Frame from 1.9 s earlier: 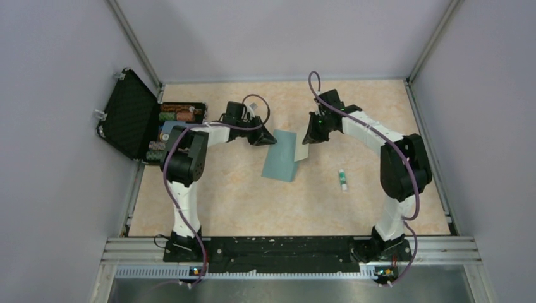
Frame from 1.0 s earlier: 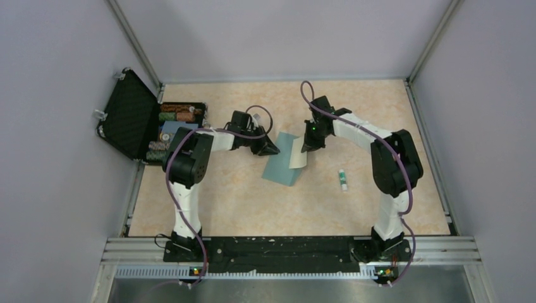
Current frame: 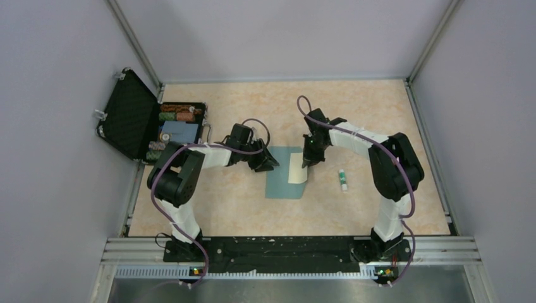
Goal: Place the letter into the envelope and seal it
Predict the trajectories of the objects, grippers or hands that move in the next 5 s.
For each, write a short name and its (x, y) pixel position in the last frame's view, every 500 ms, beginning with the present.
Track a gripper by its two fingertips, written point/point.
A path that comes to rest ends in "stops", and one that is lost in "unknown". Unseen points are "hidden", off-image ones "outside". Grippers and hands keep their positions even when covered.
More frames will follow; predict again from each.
robot's left gripper: (273, 169)/(279, 165) (273, 171)/(279, 167) (273, 171)/(279, 167) (274, 171)/(279, 167) (275, 171)/(281, 168) (275, 171)/(281, 168) (275, 171)/(281, 168) (275, 170)/(281, 167) (259, 170)/(268, 166) (265, 177)/(273, 172) (270, 176)/(278, 172)

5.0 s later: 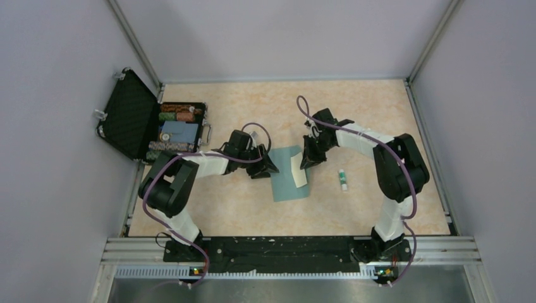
teal envelope: (290, 173) (291, 173) (292, 173) (295, 173) (298, 173) (299, 173) (301, 172) stops
robot's left gripper: (270, 176)/(278, 172) (271, 176)/(279, 171) (271, 176)/(279, 171) (271, 176)/(279, 171) (272, 175)/(280, 171) (279, 175)/(287, 171) stops
robot's right gripper: (301, 168)/(301, 168) (299, 171)/(300, 171) (295, 170)/(297, 170) (297, 169)/(301, 170) (302, 169)/(305, 169) (303, 168)/(303, 168) (307, 166)/(307, 166) (306, 168)/(307, 168) (303, 168)/(306, 169) (300, 169)/(306, 170) (303, 168)/(312, 168)

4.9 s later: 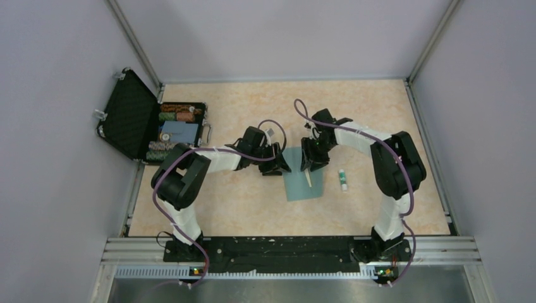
green and white glue stick: (343, 179) (343, 179) (343, 179) (343, 179) (343, 179) (340, 176) (322, 160) (306, 164) (301, 167) (300, 167) (293, 168)
small white glue cap: (344, 187) (344, 187) (344, 187) (344, 187) (344, 187) (342, 185) (327, 169) (310, 173) (306, 175) (306, 174) (301, 169)
robot's left gripper: (282, 174)/(290, 171) (266, 162)/(276, 162) (263, 135)/(275, 139) (259, 142)/(271, 146) (254, 139)/(265, 143) (253, 137)/(264, 141) (262, 141)/(268, 156) (294, 149)/(288, 166) (301, 156)/(294, 168) (298, 163)/(297, 165) (287, 164)/(287, 169)
robot's right gripper: (302, 170)/(310, 170) (313, 141)/(323, 139) (346, 175)/(354, 174) (341, 175)/(348, 175) (338, 180)/(347, 180) (341, 184)/(345, 184) (326, 162)/(328, 161) (303, 170)/(304, 170) (298, 171)/(299, 171) (298, 174)/(299, 174) (303, 135)/(310, 133)

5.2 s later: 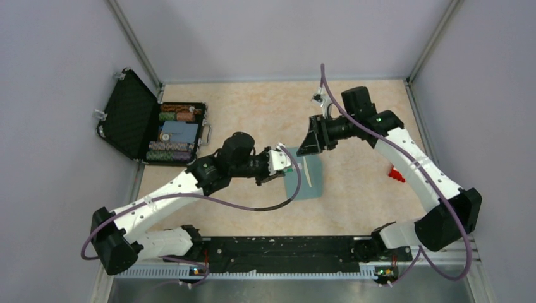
green and white glue stick: (289, 168) (290, 165) (291, 164) (291, 166) (291, 165) (292, 165) (292, 164) (292, 164) (287, 167) (279, 166) (267, 159)
small white glue cap: (298, 166) (300, 162) (300, 161) (300, 162) (300, 162) (300, 161) (301, 160) (301, 159) (312, 146) hidden (346, 167)
robot's left gripper: (284, 169)/(284, 174) (285, 168)/(286, 172) (286, 168)/(287, 172) (291, 164)/(293, 173) (293, 165)/(295, 173) (293, 167)/(294, 171) (293, 166)/(294, 170) (294, 166)/(296, 170) (285, 174)/(287, 178) (280, 168)/(282, 172) (271, 161)/(273, 165)
robot's right gripper: (297, 153)/(305, 150) (295, 162)/(298, 161) (296, 164)/(297, 164) (295, 165)/(296, 165) (295, 165)/(296, 165) (294, 164)/(299, 163) (295, 159)/(297, 158) (298, 160)/(299, 157) (318, 141)/(320, 137) (342, 161)/(346, 160) (348, 164)/(352, 164)

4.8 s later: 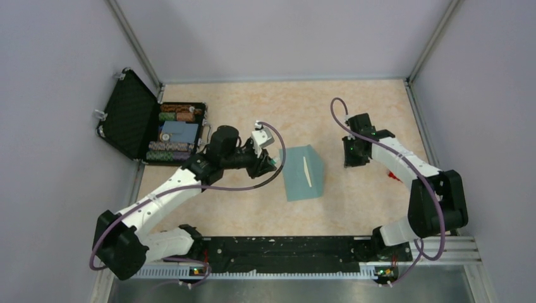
green and white glue stick: (271, 162) (265, 156) (262, 130) (260, 89) (282, 70) (292, 72) (293, 74) (291, 79) (284, 81) (272, 69) (277, 70)
robot's left gripper: (274, 164)/(276, 168) (268, 158)/(270, 161) (266, 156)/(269, 159) (264, 93)/(268, 93) (291, 69)/(293, 71) (302, 75)/(304, 78) (299, 72)/(302, 75) (297, 80)/(299, 83) (291, 83)/(294, 85) (275, 63)/(280, 63) (287, 74)/(291, 74)
robot's right gripper: (347, 165)/(351, 165) (346, 165)/(349, 165) (341, 165)/(353, 165) (332, 108)/(345, 100) (294, 96)/(302, 85) (284, 93)/(288, 85) (286, 89)/(287, 88) (287, 96)/(288, 95) (286, 102)/(289, 96) (291, 96)/(303, 87) (281, 89)/(291, 80)

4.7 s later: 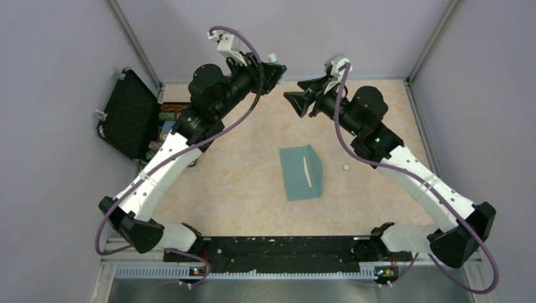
green and white glue stick: (275, 68) (280, 72) (284, 78) (283, 94) (280, 94) (280, 94) (280, 95) (280, 93) stops
robot's left gripper: (280, 66)/(285, 67) (289, 74)/(293, 75) (289, 74)/(292, 75) (289, 97)/(290, 99) (284, 91)/(286, 94) (285, 95)/(286, 97) (286, 96)/(288, 98) (286, 93)/(288, 95) (287, 91)/(289, 92) (289, 91)/(291, 93) (286, 87)/(288, 89)
robot's right gripper: (285, 92)/(297, 83) (278, 88)/(287, 80) (280, 89)/(282, 87) (281, 114)/(281, 110) (290, 116)/(299, 105) (282, 110)/(291, 100) (278, 109)/(281, 105) (277, 108)/(280, 104) (277, 106)/(280, 102) (275, 112)/(282, 104) (281, 117)/(289, 107)

